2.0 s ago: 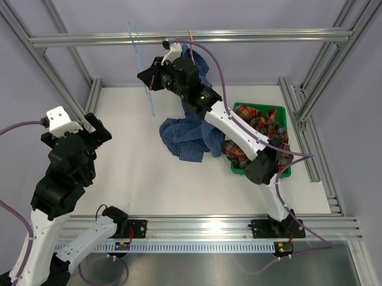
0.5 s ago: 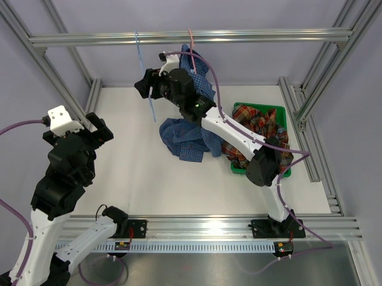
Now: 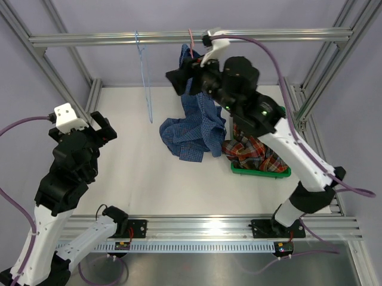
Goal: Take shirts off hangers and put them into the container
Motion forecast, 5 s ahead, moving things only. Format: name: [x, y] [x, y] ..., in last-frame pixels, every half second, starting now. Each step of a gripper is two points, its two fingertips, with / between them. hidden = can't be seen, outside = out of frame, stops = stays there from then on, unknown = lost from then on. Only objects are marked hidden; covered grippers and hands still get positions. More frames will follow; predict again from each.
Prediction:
blue checked shirt: [193, 116] [193, 116] [193, 116] [193, 116] [192, 114] [191, 112] [192, 116] [193, 122] [193, 125] [192, 130] [192, 135]
robot's left gripper: [80, 129]/[106, 119] [84, 125]/[110, 116] [86, 125]/[112, 117] [89, 125]/[114, 118] [90, 125]/[115, 117] [90, 124]/[115, 116] [92, 123]/[117, 116] [96, 122]/[120, 117] [106, 113]/[130, 112] [109, 111]/[133, 111] [110, 112]/[134, 112]
robot's right gripper: [167, 74]/[184, 67] [187, 109]/[198, 104] [196, 105]/[206, 101] [204, 94]/[219, 87] [197, 102]/[211, 96] [207, 99]/[207, 99] [205, 77]/[205, 77] [195, 67]/[195, 67] [205, 89]/[205, 89] [207, 140]/[207, 140] [195, 166]/[208, 160]

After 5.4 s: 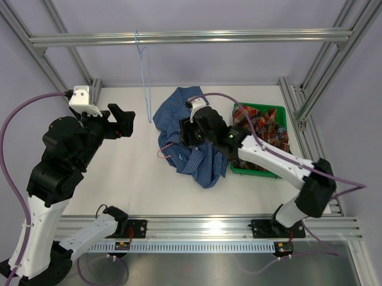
blue checked shirt: [192, 139] [192, 139] [192, 139] [192, 139] [192, 139] [192, 139] [192, 140] [187, 152] [187, 166] [188, 173] [189, 174]
robot's left gripper: [111, 112]/[134, 112] [111, 113]/[135, 114] [104, 118]/[130, 116] [102, 119]/[128, 117] [102, 119]/[128, 117] [102, 119]/[128, 117] [103, 119]/[129, 117] [117, 116]/[140, 123] [144, 119]/[161, 133] [150, 112]/[164, 134] [171, 111]/[178, 132]
robot's right gripper: [180, 138]/[192, 133] [168, 146]/[177, 141] [161, 152]/[168, 146] [161, 158]/[168, 153] [158, 160]/[163, 156] [157, 163]/[161, 160] [161, 163]/[161, 163] [172, 141]/[172, 141] [185, 107]/[185, 107] [188, 108]/[188, 108] [190, 106]/[190, 106]

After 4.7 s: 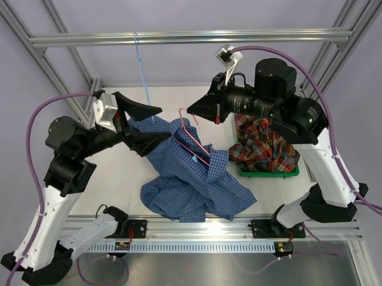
light blue wire hanger: [144, 80] [144, 80] [143, 80] [142, 79] [141, 77] hidden hidden hidden [122, 73] [121, 74] [114, 75]
pink wire hanger: [189, 145] [189, 145] [189, 146] [188, 144] [187, 142] [185, 121] [183, 112] [183, 111] [182, 109] [193, 109] [204, 104]
blue checked shirt: [189, 174] [190, 175] [190, 175] [190, 175] [188, 173] [187, 158] [184, 152] [184, 152] [183, 150] [198, 152] [213, 152]
robot's left gripper: [162, 109]/[171, 132] [173, 111]/[179, 132] [178, 102]/[184, 121] [183, 103]/[188, 119] [187, 114]/[187, 114] [180, 88]/[181, 88] [177, 73]/[177, 73] [176, 73]/[176, 73] [175, 72]/[175, 72] [180, 72]/[180, 72] [175, 69]/[175, 69]
robot's right gripper: [189, 108]/[189, 108] [190, 106]/[190, 106] [189, 110]/[189, 110] [190, 109]/[190, 109] [191, 106]/[191, 105] [222, 133]/[233, 120] [235, 144]/[248, 135] [242, 144]/[254, 135] [241, 137]/[241, 137] [257, 137]/[257, 137] [281, 143]/[281, 143]

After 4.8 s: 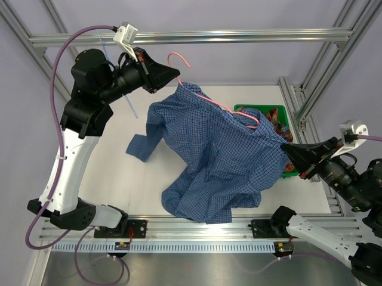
light blue wire hanger: [117, 76] [109, 72] [105, 76] [117, 77] [104, 79] [112, 79] [111, 79] [104, 79] [107, 79] [112, 79] [117, 78]
pink wire hanger: [204, 104] [205, 104] [191, 94] [180, 98] [170, 128] [159, 130] [159, 135] [160, 138] [161, 140] [158, 143] [155, 146]
blue checked shirt: [213, 152] [214, 153] [197, 158] [189, 164] [196, 163] [195, 167] [195, 167] [192, 170] [187, 165] [191, 167] [213, 160]
robot's left gripper: [176, 69]/[176, 69] [175, 69]/[175, 69] [163, 51]/[163, 51] [152, 56]/[152, 56] [149, 90]/[149, 90] [138, 95]/[138, 95] [139, 100]/[140, 100] [141, 103]/[142, 103] [142, 102]/[142, 103] [138, 103]/[139, 103] [134, 113]/[134, 113]
robot's right gripper: [283, 143]/[283, 143] [281, 149]/[281, 149] [223, 140]/[223, 140] [198, 119]/[198, 119] [219, 124]/[219, 124] [206, 147]/[206, 147] [192, 160]/[206, 156] [185, 175]/[199, 169] [181, 170]/[196, 165] [195, 160]/[195, 160] [212, 141]/[212, 141]

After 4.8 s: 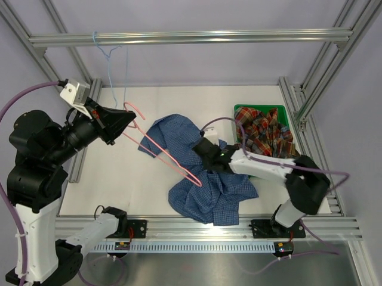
light blue wire hanger: [117, 78] [117, 78] [114, 78] [110, 79] [106, 79] [111, 78] [112, 78] [110, 79] [107, 79] stops
pink wire hanger: [155, 147] [157, 145] [160, 144] [161, 146] [162, 148] [162, 151] [164, 152] [166, 154] [168, 157] [173, 170] [179, 184]
blue checked shirt: [201, 171] [238, 137] [273, 103] [299, 75] [280, 107] [268, 131] [265, 136] [263, 137] stops
robot's left gripper: [135, 112]/[135, 112] [137, 112]/[137, 112] [141, 109]/[141, 109] [144, 111]/[145, 111] [144, 112]/[144, 112] [143, 115]/[143, 115] [144, 117]/[144, 117] [145, 117]/[145, 117] [152, 118]/[153, 118] [179, 129]/[179, 129] [186, 154]/[186, 154]
robot's right gripper: [210, 162]/[210, 162] [246, 99]/[246, 99] [307, 56]/[307, 56] [344, 7]/[344, 7] [300, 52]/[300, 52] [289, 97]/[289, 97] [258, 135]/[258, 135] [254, 130]/[266, 135] [264, 123]/[286, 129] [244, 106]/[261, 104] [225, 129]/[224, 126]

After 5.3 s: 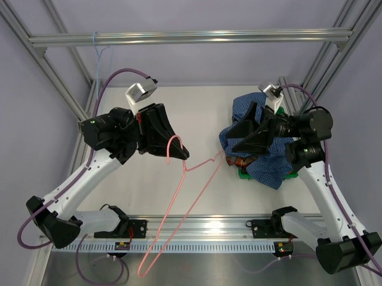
light blue wire hanger: [103, 79] [104, 79] [109, 79] [112, 78] [104, 79] [103, 79] [105, 79] [106, 79] [107, 79] [111, 79] [104, 79]
pink wire hanger: [182, 194] [185, 192] [188, 190] [191, 186] [194, 183] [196, 183] [198, 171] [200, 159] [202, 146] [202, 102] [200, 67]
robot's left gripper: [187, 155]/[186, 155] [192, 149]/[192, 150] [197, 143]/[196, 143] [198, 140]/[198, 140] [201, 136]/[201, 136] [204, 135]/[198, 137] [209, 132]/[185, 146] [177, 117]/[176, 136] [114, 105]/[135, 110] [109, 104]/[132, 107] [109, 105]/[133, 109]
robot's right gripper: [232, 148]/[225, 136] [221, 159]/[209, 146] [213, 163]/[201, 153] [207, 165]/[201, 160] [210, 170]/[205, 166] [207, 169]/[207, 169] [208, 170]/[208, 170] [209, 167]/[209, 167] [207, 142]/[207, 142] [203, 96]/[203, 96] [199, 61]/[199, 61]

